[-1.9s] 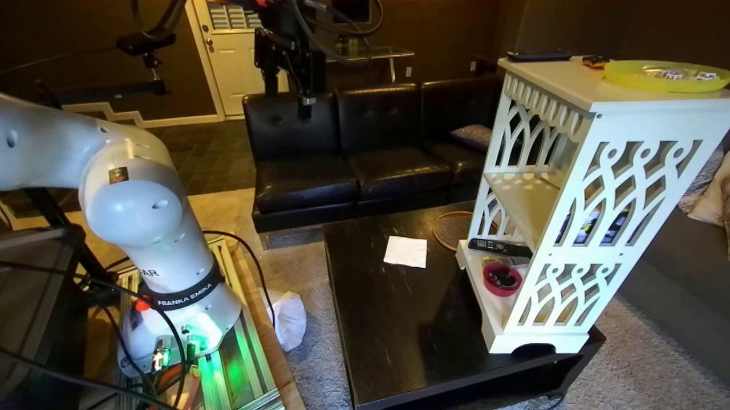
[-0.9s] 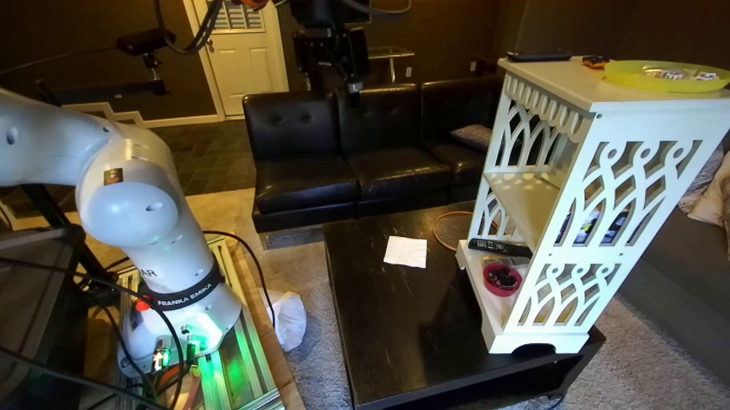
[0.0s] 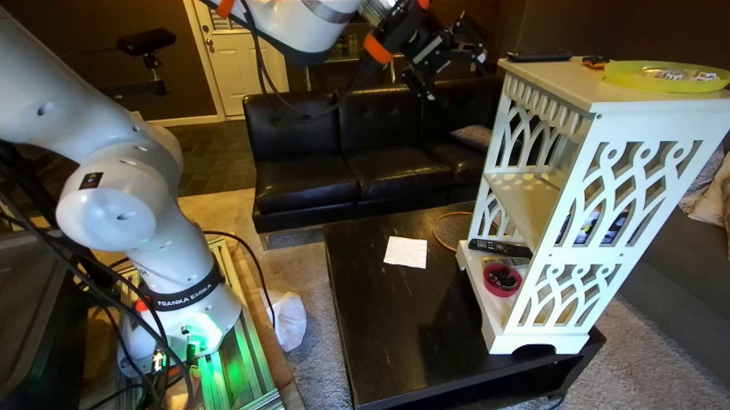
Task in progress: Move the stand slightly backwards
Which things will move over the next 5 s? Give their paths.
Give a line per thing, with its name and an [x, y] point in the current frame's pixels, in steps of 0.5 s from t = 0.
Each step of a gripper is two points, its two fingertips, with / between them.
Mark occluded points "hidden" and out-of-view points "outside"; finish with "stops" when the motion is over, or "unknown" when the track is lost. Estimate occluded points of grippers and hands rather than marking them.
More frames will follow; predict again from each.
gripper: [491, 73]/[452, 101] [522, 68]/[481, 103] [530, 53]/[490, 96] outside/[515, 51] [526, 39]/[511, 87] [527, 45]/[512, 92] [542, 52]/[526, 97] [553, 57]/[542, 93] [550, 75]/[546, 87] [554, 70]/[548, 85] [560, 62]/[550, 87]

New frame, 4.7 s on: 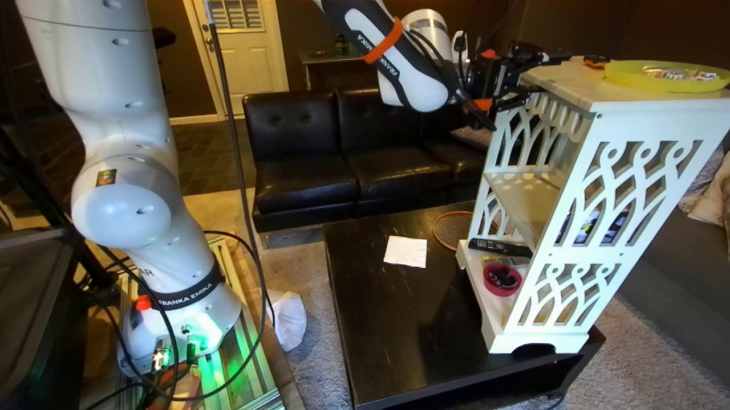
white lattice shelf stand: [574, 200] [574, 200] [574, 200] [573, 200] [570, 201] [567, 201] [556, 201] [538, 200] [529, 199] stops
yellow plate: [667, 76] [667, 76] [667, 76] [666, 76] [662, 76] [655, 76] [640, 76] [612, 77] [598, 77] stops
dark phone: [540, 56] [540, 56] [540, 56] [539, 56] [537, 56] [534, 56] [529, 55] [522, 55] stops
red bowl: [502, 279] [502, 279] [502, 279] [502, 279] [499, 279] [495, 279] [487, 277] [474, 273] [467, 272] stops
black remote control: [500, 248] [500, 248] [500, 248] [500, 248] [498, 248] [496, 248] [493, 248] [487, 247] stops
gripper: [559, 62]/[550, 85] [557, 71]/[550, 86] [554, 76]/[550, 86] [554, 76]/[549, 86] [552, 75]/[547, 86] [545, 76]/[540, 86] [529, 75]/[524, 85] [503, 73]/[498, 83] [492, 64]/[483, 81] [502, 14]/[479, 51] [485, 7]/[466, 47]

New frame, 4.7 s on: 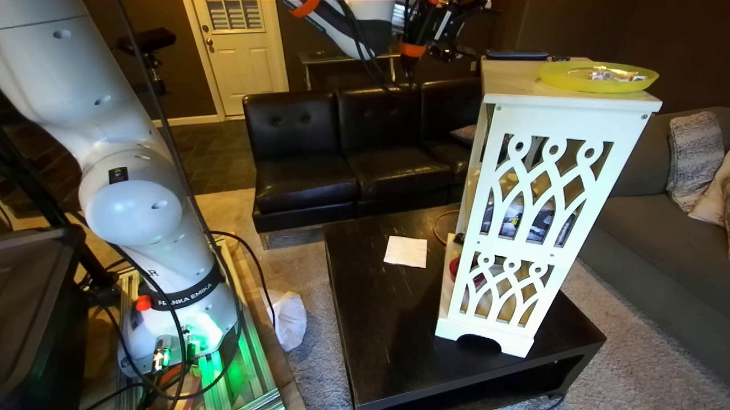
gripper: [500, 12]/[476, 51] outside/[457, 36] [471, 7]/[460, 47] [472, 9]/[461, 50] [470, 33]/[461, 70] [482, 56]/[472, 88] [493, 57]/[486, 80] [496, 53]/[490, 69] [494, 56]/[489, 68] [493, 58]/[490, 67] [482, 52]/[479, 61]

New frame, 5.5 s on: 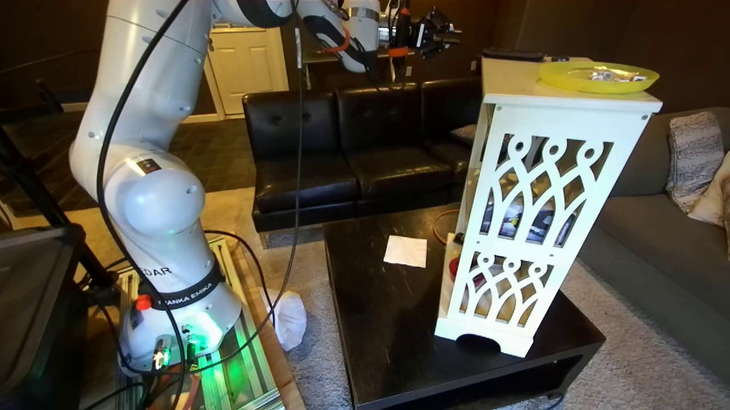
dark phone: [513, 56] [513, 56] [513, 56] [513, 56] [513, 56] [513, 56] [513, 56] [513, 56] [513, 56] [509, 55] [496, 54]
gripper: [462, 31]/[459, 40] [462, 47]/[460, 56] [472, 69]/[471, 69] [478, 66]/[476, 76] [482, 59]/[479, 73] [491, 54]/[489, 67] [492, 55]/[490, 66] [492, 57]/[491, 65] [491, 57]/[490, 65] [490, 58]/[488, 65] [475, 57]/[474, 65]

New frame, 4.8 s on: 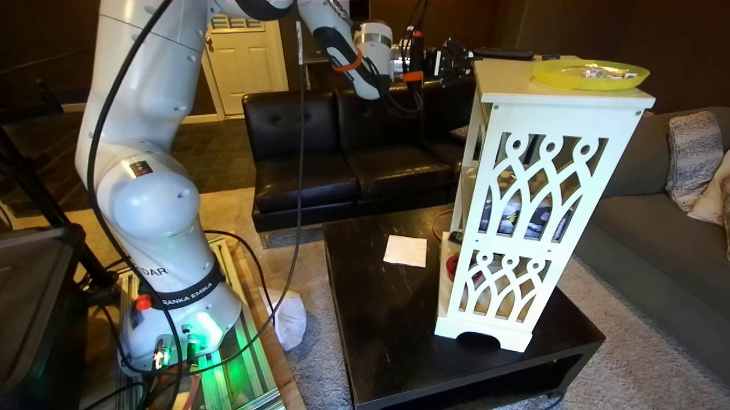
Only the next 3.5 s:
white lattice shelf stand: [525, 196] [515, 193] [507, 190] [500, 189] [494, 187] stops
white paper napkin: [406, 252] [406, 252] [400, 252] [393, 254] [388, 256] [386, 257] stops
yellow plate: [590, 75] [578, 73] [568, 72] [560, 70] [553, 69] [551, 69] stops
dark phone: [503, 54] [486, 54] [472, 53] [462, 54] [452, 54] [449, 54] stops
red bowl: [463, 269] [457, 268] [452, 266] [447, 266] [444, 265] stops
black remote control: [479, 243] [467, 239] [459, 238] [452, 237] [446, 236] stops
gripper: [482, 57]/[481, 65] [466, 57]/[465, 65] [454, 58]/[453, 65] [445, 58]/[443, 66] [434, 59]/[432, 66] [427, 60]/[426, 67] [403, 31]/[396, 53] [404, 39]/[385, 67]

